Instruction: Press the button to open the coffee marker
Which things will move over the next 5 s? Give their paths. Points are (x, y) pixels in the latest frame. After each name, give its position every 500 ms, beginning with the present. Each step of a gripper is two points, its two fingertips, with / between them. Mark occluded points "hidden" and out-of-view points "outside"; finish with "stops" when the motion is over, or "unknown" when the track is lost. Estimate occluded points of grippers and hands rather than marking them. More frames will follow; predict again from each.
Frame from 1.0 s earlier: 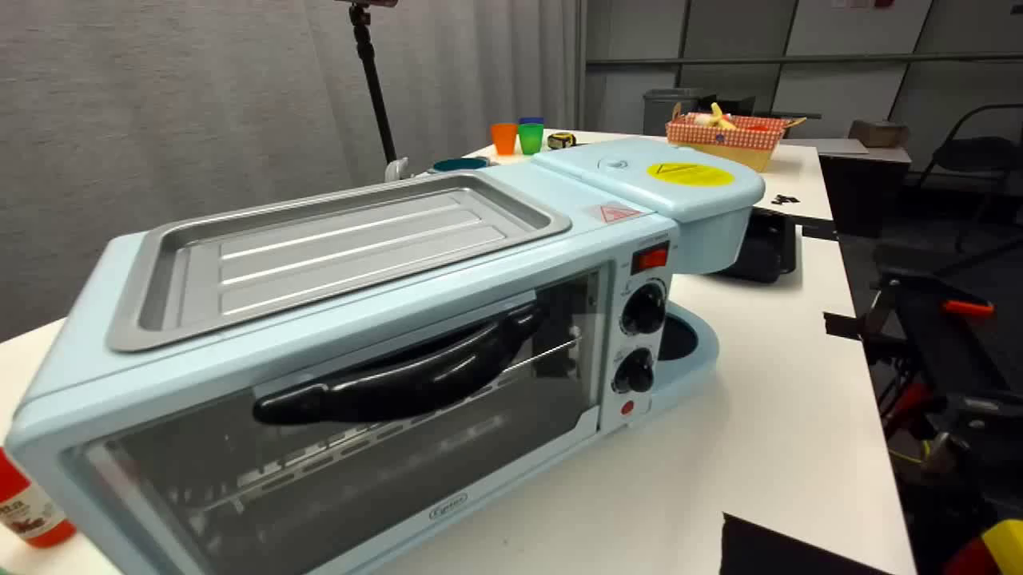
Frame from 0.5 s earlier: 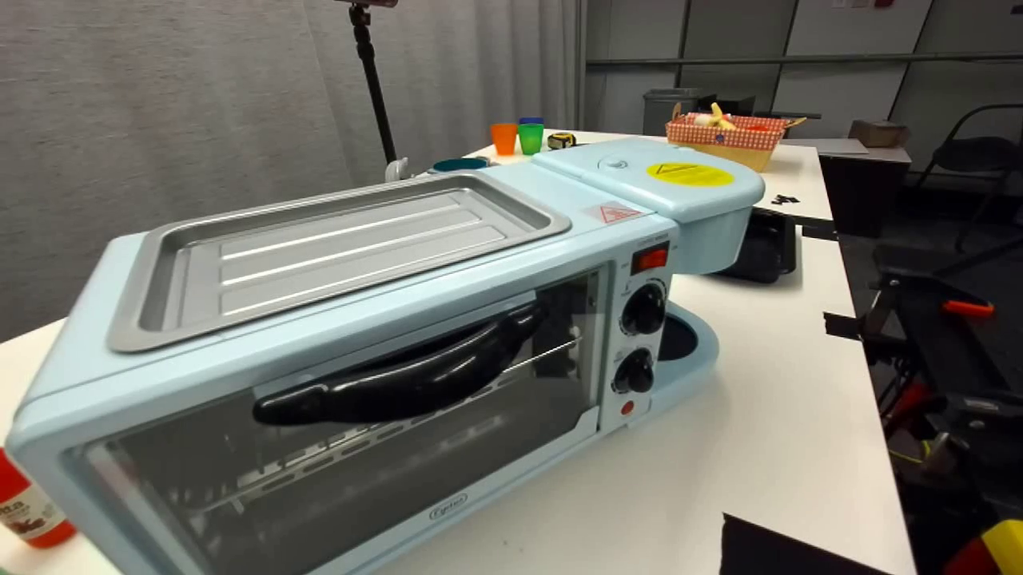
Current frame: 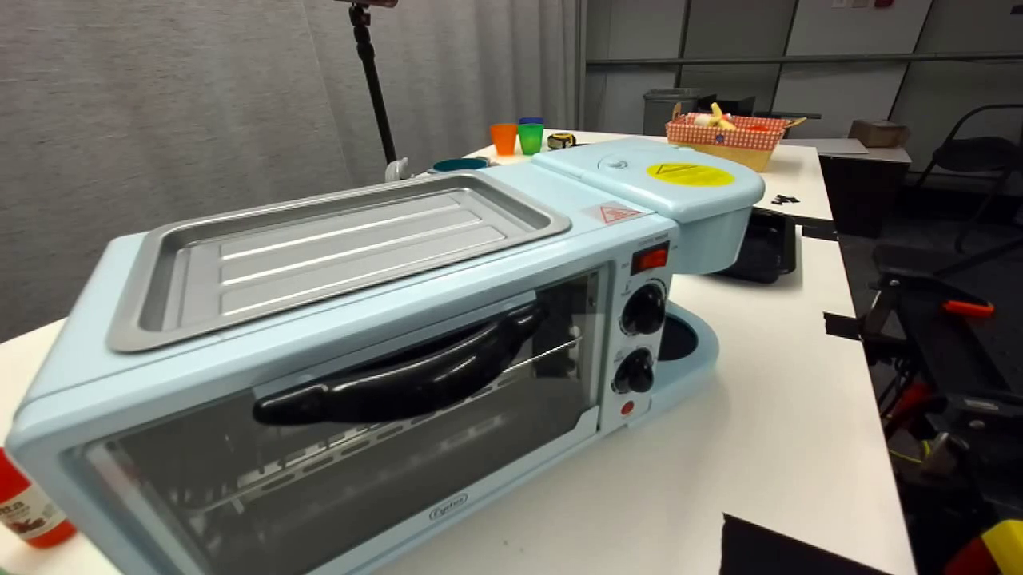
gripper: outside outside outside outside outside outside outside outside (628, 51)/(625, 54) (605, 96)/(605, 96) (609, 114)/(609, 114)

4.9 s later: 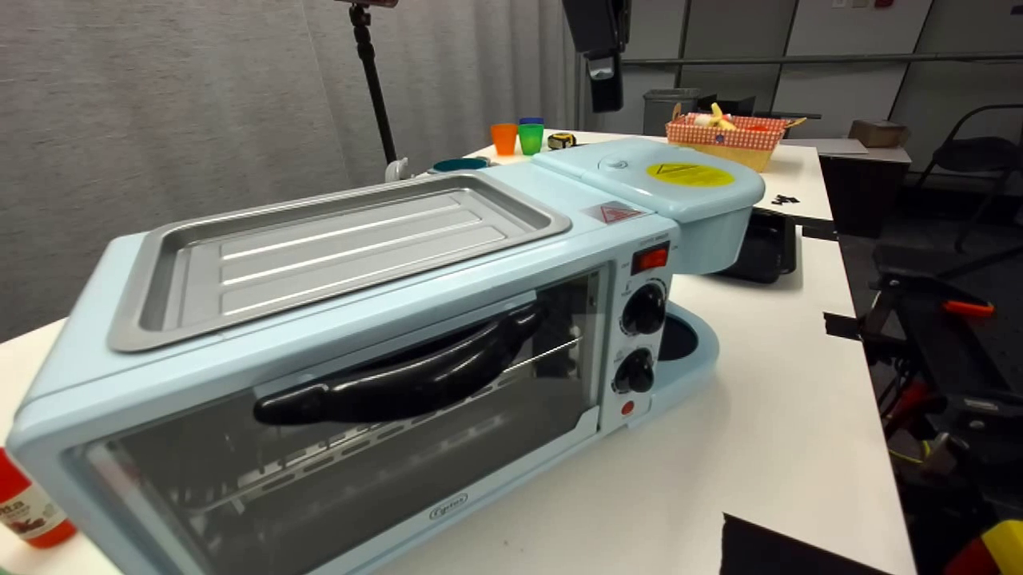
light blue coffee filter basket: (695, 228) (695, 228) (695, 228) (695, 228) (727, 225) (752, 222) (758, 220) stops
gripper: (608, 111)/(608, 111) (614, 126)/(614, 126) (626, 146)/(626, 146) (616, 155)/(616, 155) (615, 157)/(615, 157) (613, 162)/(613, 163) (614, 162)/(614, 163) (644, 165)/(644, 165) (672, 104)/(672, 104) (675, 15)/(673, 22) outside

